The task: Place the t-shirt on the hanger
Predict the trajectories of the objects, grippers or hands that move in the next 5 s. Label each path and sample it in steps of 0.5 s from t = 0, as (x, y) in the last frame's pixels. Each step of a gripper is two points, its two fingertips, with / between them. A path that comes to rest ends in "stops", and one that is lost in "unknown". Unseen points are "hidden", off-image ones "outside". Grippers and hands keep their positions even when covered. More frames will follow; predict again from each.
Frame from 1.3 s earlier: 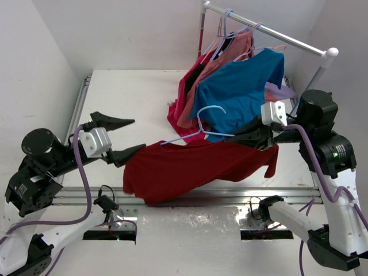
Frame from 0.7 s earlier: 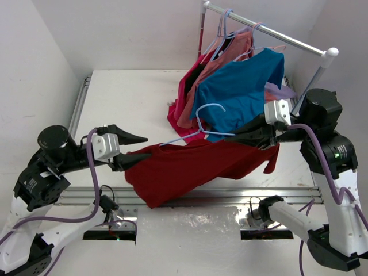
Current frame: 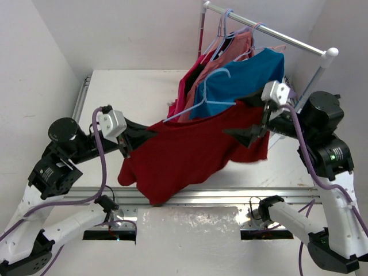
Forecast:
dark red t-shirt: (190, 150) (214, 134) (224, 124) (235, 121) (246, 122) (244, 127) (237, 133) stops
light blue hanger: (204, 104) (243, 81) (263, 63) (276, 58) (287, 62) (283, 67) (284, 68) stops
robot's left gripper: (158, 128)/(158, 128) (188, 94)/(188, 94) (220, 92)/(220, 92) (248, 74)/(248, 74) (260, 81)/(260, 81) (260, 91)/(260, 91) (263, 94)/(275, 98) (232, 104)/(253, 113) (164, 110)/(187, 113) (107, 139)/(131, 134) (97, 145)/(119, 136)
robot's right gripper: (224, 128)/(235, 101) (334, 88)/outside (304, 87)/(341, 84) (308, 91)/(346, 87) (300, 96)/(337, 90) (297, 101)/(332, 95) (284, 103)/(317, 97) (264, 110)/(294, 104) (242, 125)/(266, 122) (251, 146)/(274, 144) (263, 156)/(288, 155)

